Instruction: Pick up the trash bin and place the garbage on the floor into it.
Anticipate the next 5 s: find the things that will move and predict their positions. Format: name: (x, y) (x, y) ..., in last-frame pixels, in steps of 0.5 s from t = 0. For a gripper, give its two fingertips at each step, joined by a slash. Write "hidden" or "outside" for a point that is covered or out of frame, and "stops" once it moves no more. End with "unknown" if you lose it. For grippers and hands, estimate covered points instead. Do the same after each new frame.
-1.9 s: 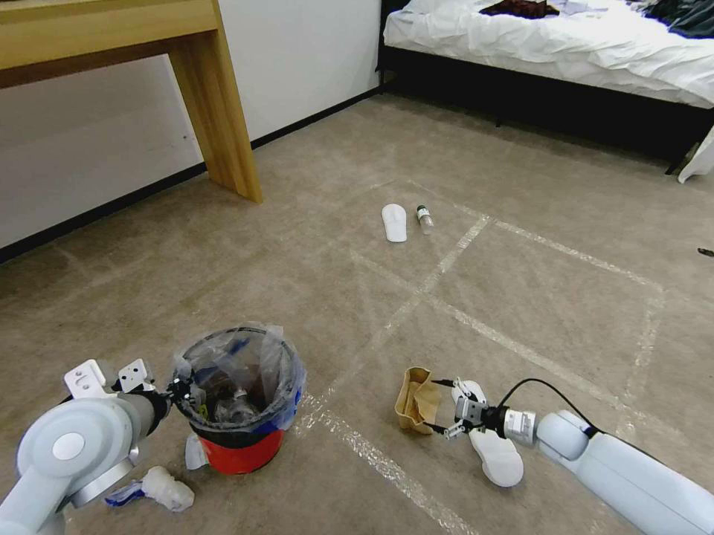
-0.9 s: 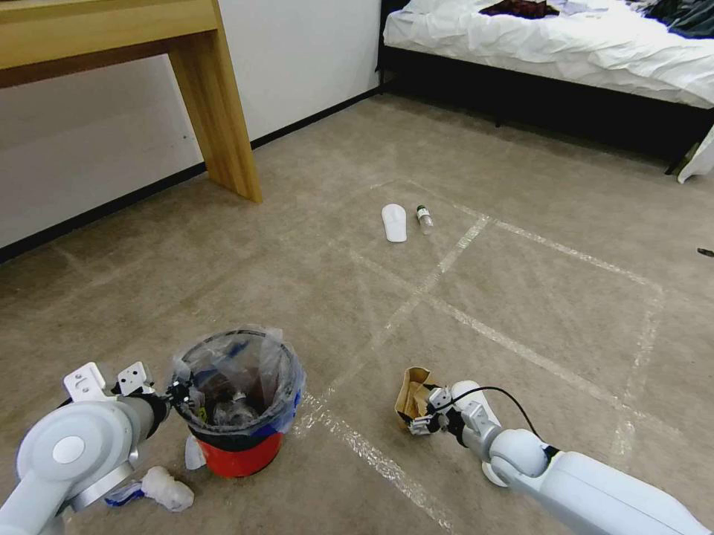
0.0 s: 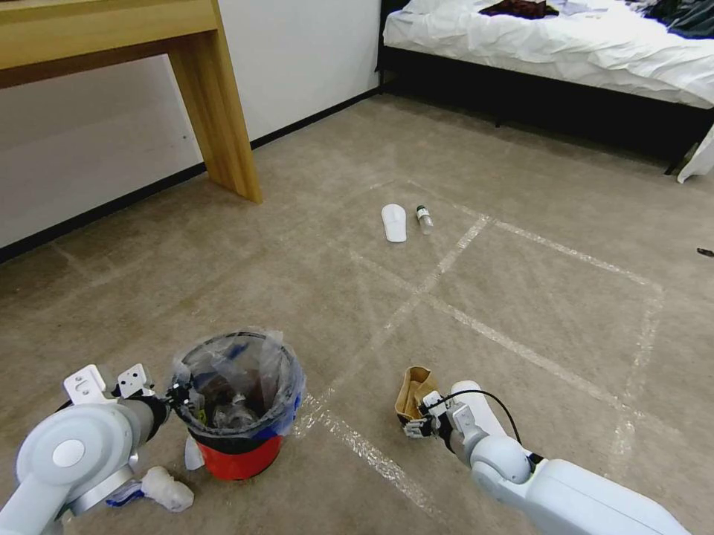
red trash bin with plastic liner: (239, 402) (239, 403) (240, 402) (240, 402) (240, 402) (240, 401) (238, 398) (239, 393) (242, 383) (242, 376) (241, 375)
brown paper bag: (417, 400) (418, 400) (418, 400) (422, 393) (427, 391) (431, 377) (428, 307) (389, 195) (294, 194) (236, 253) (259, 295)
robot's left gripper: (185, 396)/(187, 395) (185, 398)/(187, 397) (185, 397)/(188, 395) (186, 397)/(188, 396) (186, 396)/(188, 395) (187, 395)/(189, 393) (184, 391)/(186, 390) (183, 388)/(186, 387) (189, 380)/(191, 379) (188, 369)/(190, 368) (187, 371)/(189, 370)
robot's right gripper: (430, 394)/(399, 414) (427, 408)/(396, 428) (432, 408)/(400, 426) (423, 399)/(400, 411) (408, 405)/(403, 407) (405, 397)/(405, 397) (400, 315)/(399, 315) (368, 205)/(368, 205) (260, 209)/(260, 210) (195, 294)/(194, 294) (251, 325)/(250, 325)

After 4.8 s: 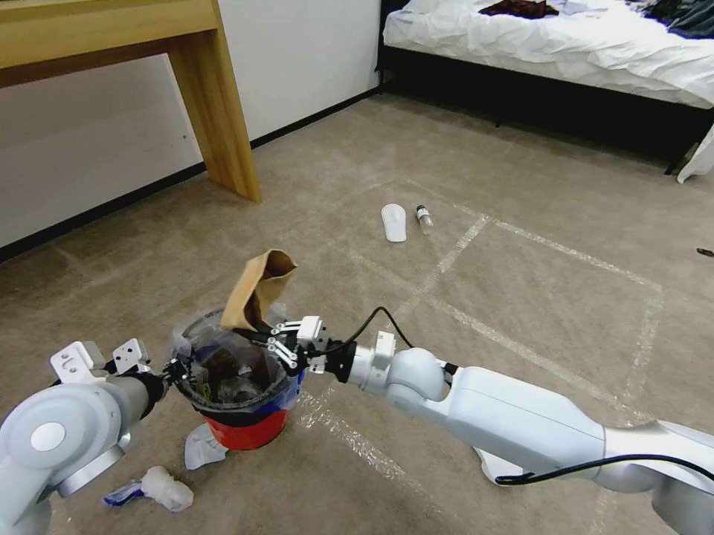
brown paper bag: (258, 292) (261, 299) (255, 302) (256, 313) (258, 321) (249, 376) (244, 369) (250, 370) (257, 371) stops
robot's left gripper: (186, 368)/(188, 366) (188, 371)/(190, 370) (190, 372)/(192, 370) (191, 371)/(193, 369) (193, 373)/(195, 372) (192, 370)/(194, 369) (187, 370)/(189, 369) (190, 376)/(192, 374) (196, 370)/(198, 369) (202, 366)/(204, 365) (198, 364)/(200, 363)
robot's right gripper: (220, 325)/(220, 325) (245, 336)/(245, 337) (240, 341)/(240, 342) (241, 351)/(241, 351) (245, 357)/(245, 358) (244, 346)/(232, 377) (245, 326)/(224, 383) (329, 189)/(290, 234) (444, 211)/(403, 237) (506, 283)/(469, 306) (501, 339)/(472, 364)

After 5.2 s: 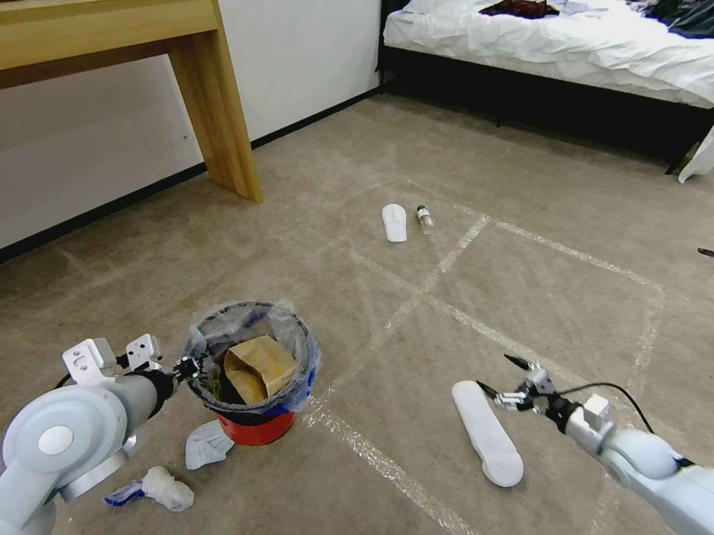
red trash bin with plastic liner: (252, 370) (252, 374) (252, 378) (252, 381) (252, 383) (252, 385) (252, 387) stops
brown paper bag: (260, 369) (260, 372) (259, 376) (259, 379) (260, 381) (260, 383) stops
robot's left gripper: (199, 365)/(201, 363) (199, 367)/(201, 366) (197, 371)/(199, 370) (197, 376)/(199, 375) (198, 377)/(200, 376) (200, 379)/(202, 378) (201, 380)/(203, 379) (204, 383)/(206, 382) stops
robot's right gripper: (507, 356)/(479, 382) (543, 386)/(512, 414) (545, 410)/(505, 425) (543, 446)/(494, 447) (526, 413)/(479, 415) (518, 406)/(473, 409) (516, 420)/(471, 423) (510, 417)/(467, 420) (509, 419)/(466, 421) stops

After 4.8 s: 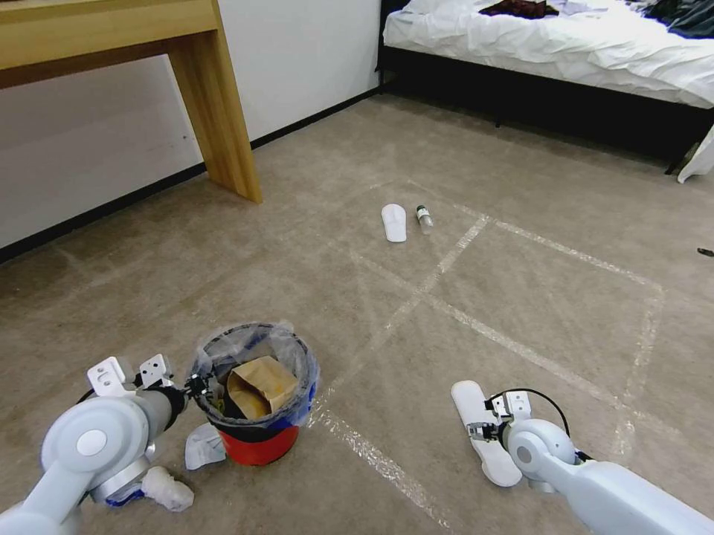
robot's right gripper: (512, 423)/(470, 425) (511, 425)/(470, 426) (518, 426)/(476, 429) (512, 427)/(471, 430) (502, 428)/(462, 432) (504, 427)/(464, 430) (504, 427)/(464, 430) (504, 426)/(464, 429) (501, 424)/(465, 427) (495, 423)/(466, 425) (502, 411)/(477, 412)

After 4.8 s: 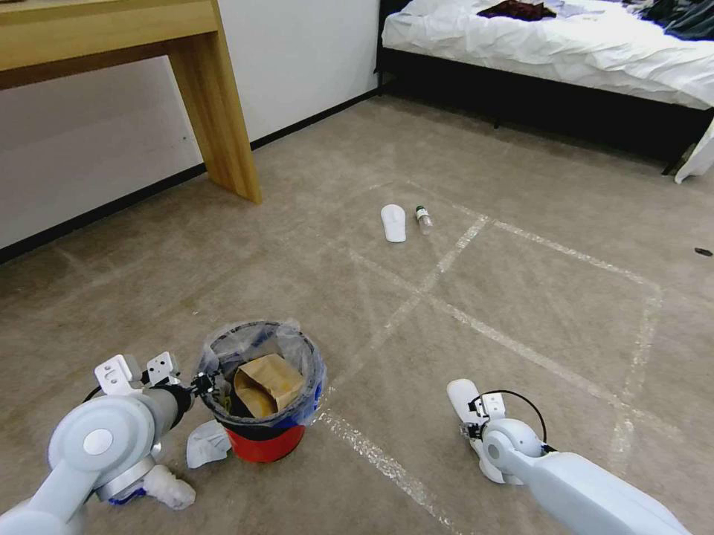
robot's right gripper: (495, 419)/(466, 422) (495, 397)/(483, 398) (492, 397)/(491, 397) (497, 403)/(489, 403) (514, 408)/(483, 408) (526, 406)/(486, 407) (511, 411)/(474, 414) (511, 416)/(474, 419) (508, 417)/(473, 420) (502, 417)/(472, 419) (500, 414)/(470, 417)

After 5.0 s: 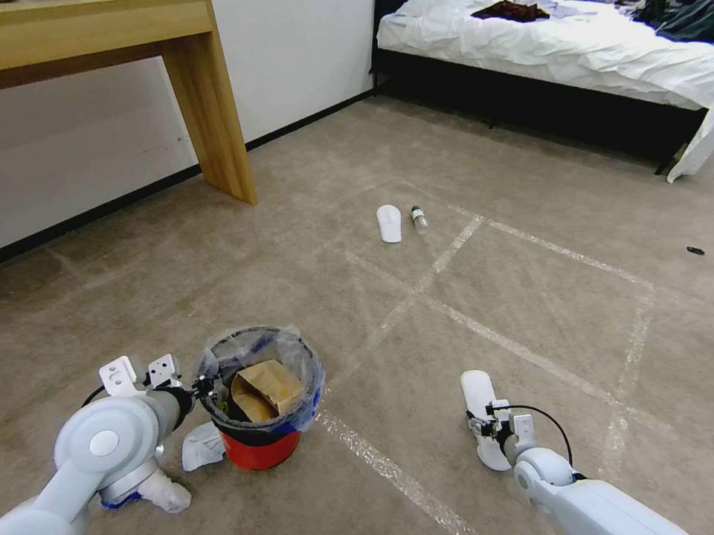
red trash bin with plastic liner: (261, 396) (262, 396) (262, 396) (262, 396) (263, 391) (266, 382) (270, 377) (272, 380) stops
brown paper bag: (267, 391) (268, 391) (268, 393) (269, 393) (269, 388) (272, 378) (277, 374) (279, 377) stops
white slipper: (489, 420) (492, 420) (489, 411) (486, 374) (453, 293) (380, 245) (316, 257) (257, 272) (220, 292) (218, 314) (221, 325)
robot's left gripper: (210, 385)/(212, 384) (210, 386)/(212, 385) (211, 388)/(213, 387) (211, 387)/(213, 386) (211, 382)/(213, 381) (213, 373)/(215, 372) (217, 368)/(219, 367) (221, 373)/(223, 371) stops
robot's right gripper: (500, 414)/(470, 417) (497, 411)/(474, 413) (489, 410)/(486, 410) (484, 378)/(484, 378) (466, 278)/(465, 278) (376, 248)/(376, 248) (321, 265)/(321, 265) (260, 274)/(260, 274) (222, 290)/(222, 291) (224, 316)/(224, 316) (226, 327)/(226, 327)

